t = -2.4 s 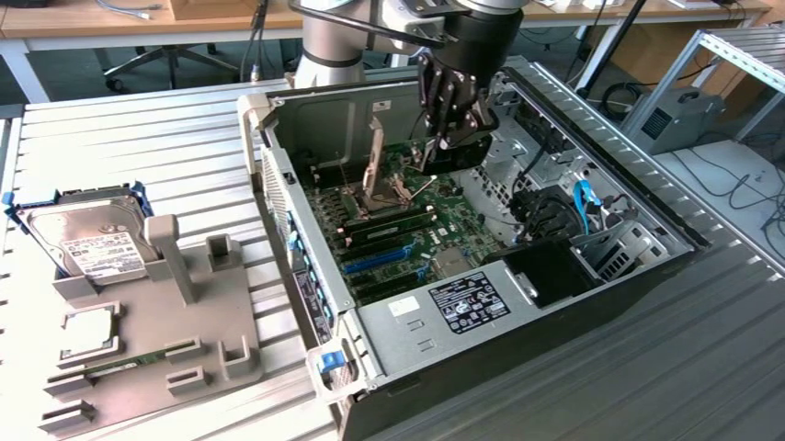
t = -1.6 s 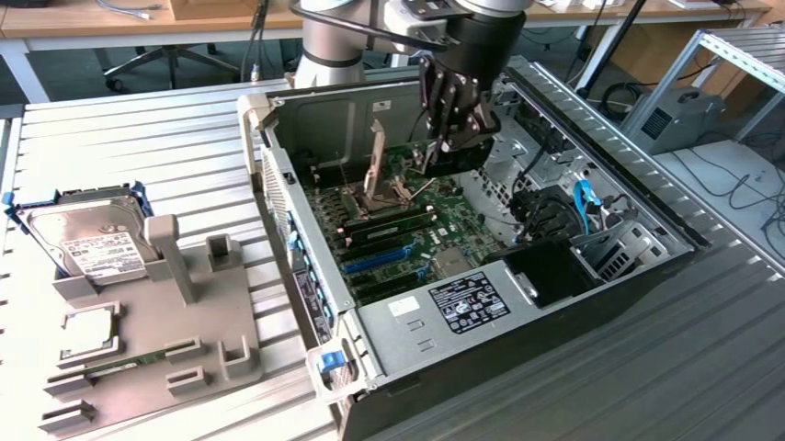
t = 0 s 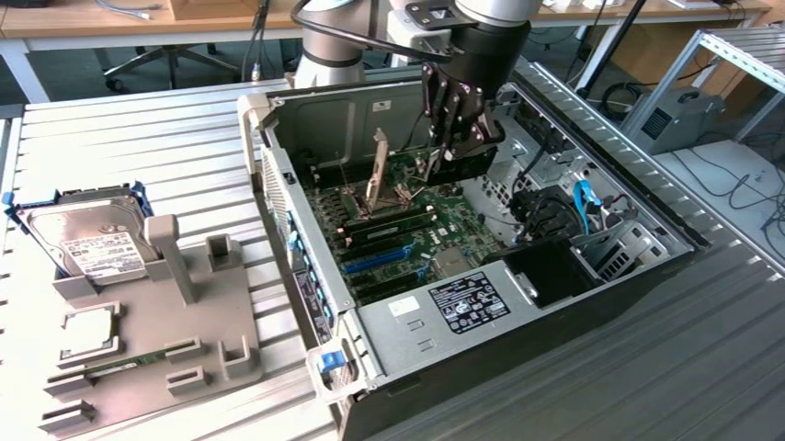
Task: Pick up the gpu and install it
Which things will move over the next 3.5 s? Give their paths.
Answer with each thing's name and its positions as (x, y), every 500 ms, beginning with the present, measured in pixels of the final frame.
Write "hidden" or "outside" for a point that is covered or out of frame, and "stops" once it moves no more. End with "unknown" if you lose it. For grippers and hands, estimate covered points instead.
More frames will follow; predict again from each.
thin metal CPU socket lever: (413, 196) (411, 197) (408, 198) (404, 200) (403, 200) (399, 200) stops

